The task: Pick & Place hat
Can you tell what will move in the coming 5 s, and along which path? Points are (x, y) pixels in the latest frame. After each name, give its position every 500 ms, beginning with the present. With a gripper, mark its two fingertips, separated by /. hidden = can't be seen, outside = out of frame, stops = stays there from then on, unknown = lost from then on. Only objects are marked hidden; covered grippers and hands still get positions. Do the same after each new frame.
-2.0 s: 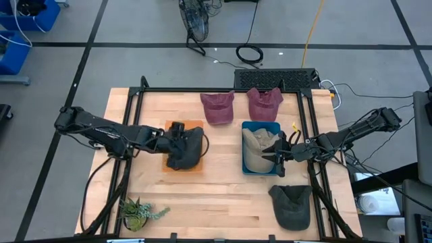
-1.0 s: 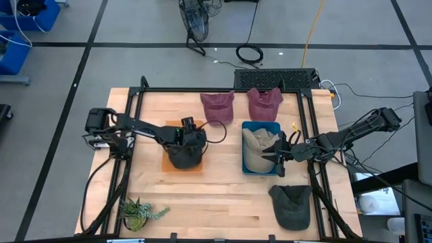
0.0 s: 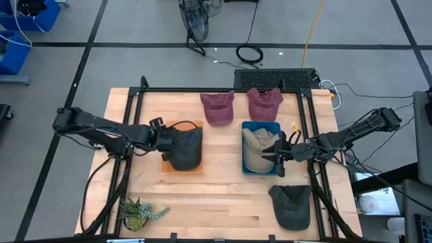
robot's left gripper: (169, 131)/(173, 140) (175, 132)/(178, 140) (179, 128)/(181, 137) (197, 130)/(199, 140) (205, 119)/(207, 128) (208, 110)/(210, 118) (211, 97)/(212, 106) (210, 95)/(210, 104) (207, 92)/(208, 101) stops
robot's right gripper: (261, 156)/(261, 152) (261, 156)/(262, 152) (261, 156)/(261, 152) (262, 161)/(262, 156) (251, 137)/(252, 133) (250, 108)/(252, 104) (257, 91)/(259, 88) (261, 102)/(263, 97) (260, 107)/(262, 103) (264, 100)/(265, 99) (266, 112)/(266, 112)

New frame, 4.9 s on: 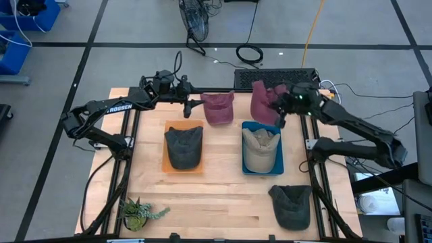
maroon cap: (267, 103) (265, 126) (262, 143) (260, 148) stops
robot's right gripper: (267, 105)/(267, 105) (262, 136)/(262, 136) (263, 145)/(263, 145) (261, 150)/(261, 150) (259, 155)/(260, 150) (258, 152)/(259, 145) (255, 153)/(256, 146) (253, 148)/(254, 142) (258, 158)/(259, 153) (262, 157)/(262, 154) (263, 160)/(263, 158)

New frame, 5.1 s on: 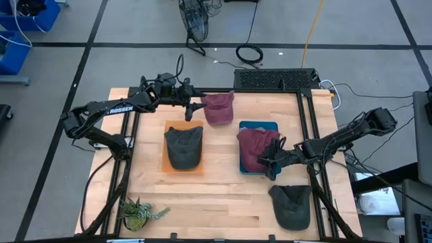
robot's left gripper: (207, 96)/(208, 104) (207, 96)/(208, 104) (214, 114)/(212, 123) (226, 122)/(225, 132) (238, 135)/(236, 144) (238, 128)/(238, 137) (235, 135)/(233, 143) (238, 142)/(234, 151) (237, 137)/(236, 146) (237, 140)/(236, 143) (238, 141)/(238, 142)
robot's right gripper: (264, 162)/(264, 159) (258, 161)/(258, 158) (270, 137)/(271, 135) (281, 138)/(283, 137) (281, 137)/(283, 135) (276, 136)/(278, 134) (277, 137)/(279, 136) (275, 137)/(276, 135) (273, 139)/(274, 137) stops

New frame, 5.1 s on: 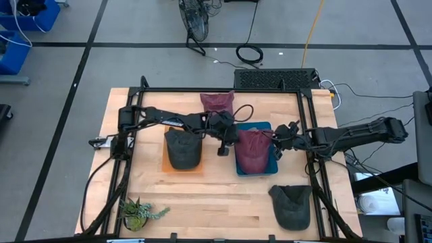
robot's left gripper: (238, 141)/(238, 142) (239, 140)/(239, 141) (239, 137)/(239, 138) (237, 129)/(237, 131) (235, 132)/(235, 133) (236, 134)/(236, 135) (239, 135)/(239, 135) (240, 138)/(240, 138) (230, 125)/(230, 126) (217, 102)/(218, 109) (214, 98)/(216, 106)

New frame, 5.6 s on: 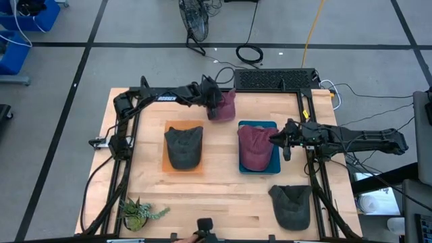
maroon cap: (220, 106) (222, 114) (225, 122) (227, 143) (229, 148) (230, 146) (232, 142) (239, 139) (253, 144) (256, 148) (255, 148)
robot's left gripper: (217, 102)/(218, 103) (218, 102)/(218, 102) (221, 108)/(221, 108) (224, 138)/(224, 139) (226, 143)/(226, 143) (229, 142)/(229, 143) (230, 142)/(230, 143) (230, 137)/(230, 143) (215, 131)/(215, 141) (218, 134)/(218, 143) (220, 132)/(220, 140)
robot's right gripper: (268, 139)/(269, 137) (269, 140)/(269, 138) (269, 140)/(269, 138) (257, 140)/(257, 137) (231, 146)/(231, 139) (230, 146)/(230, 139) (231, 143)/(231, 142) (239, 141)/(239, 141) (254, 145)/(254, 145) (257, 154)/(257, 154) (256, 156)/(255, 153)

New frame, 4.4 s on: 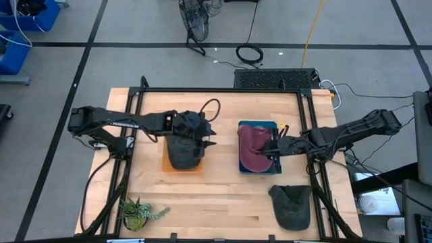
robot's left gripper: (216, 134)/(216, 143) (220, 132)/(220, 140) (221, 134)/(221, 142) (233, 136)/(234, 144) (246, 139)/(247, 147) (245, 136)/(246, 143) (244, 137)/(245, 145) (244, 134)/(245, 142) (233, 121)/(236, 129) (232, 124)/(235, 131) (231, 126)/(233, 134)
robot's right gripper: (256, 152)/(256, 151) (255, 156)/(255, 154) (258, 157)/(258, 150) (258, 153)/(258, 144) (263, 147)/(265, 141) (267, 142)/(269, 138) (265, 144)/(266, 141) (265, 142)/(266, 138) (270, 129)/(272, 126) (274, 130)/(277, 127) (276, 136)/(278, 133)

